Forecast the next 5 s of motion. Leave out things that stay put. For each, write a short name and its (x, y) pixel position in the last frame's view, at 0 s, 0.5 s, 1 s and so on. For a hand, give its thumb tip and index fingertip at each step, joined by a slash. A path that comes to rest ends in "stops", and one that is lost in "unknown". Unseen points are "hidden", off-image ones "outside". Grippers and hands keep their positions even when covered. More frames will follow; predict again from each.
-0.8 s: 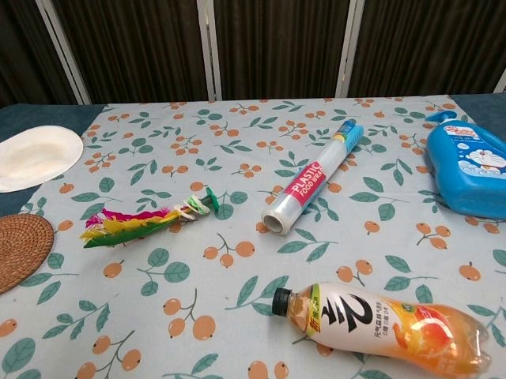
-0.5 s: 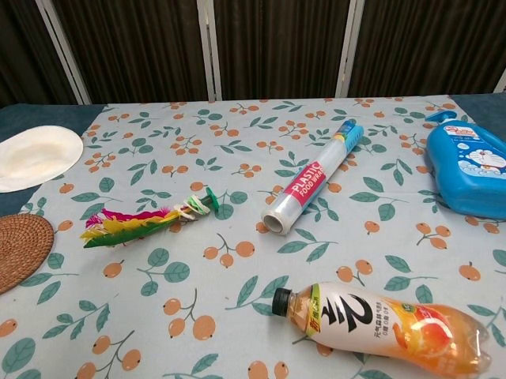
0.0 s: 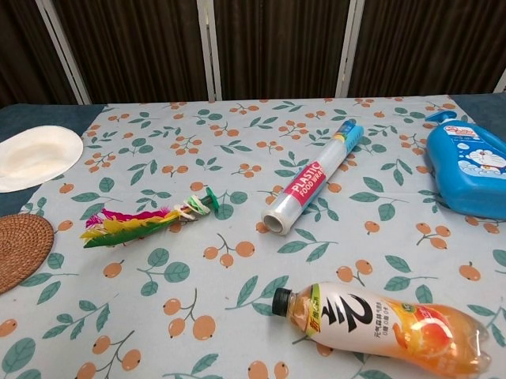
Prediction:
colorful feather shuttlecock: (147, 222) (147, 222) (147, 222) (147, 222) (147, 222) (147, 222) (148, 223) (149, 223) (151, 223) (156, 210) (158, 180)
left robot hand: outside outside outside (55, 212)/(56, 202) (79, 221)/(80, 211) (83, 230)/(86, 218) (92, 227)/(94, 217) (97, 226)/(100, 218) (101, 224)/(103, 216) (105, 200)/(108, 193) (116, 141)/(120, 137)

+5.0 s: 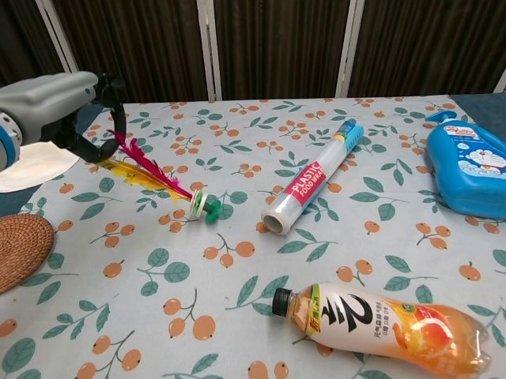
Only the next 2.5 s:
colorful feather shuttlecock: (158, 180) (136, 175) (132, 169) (135, 175) (138, 181) (142, 189)
left robot hand: (116, 141)/(120, 137) (112, 127)/(119, 122) (115, 119)/(121, 113) (123, 134)/(138, 101) (120, 144)/(142, 87) (86, 133)/(108, 64)

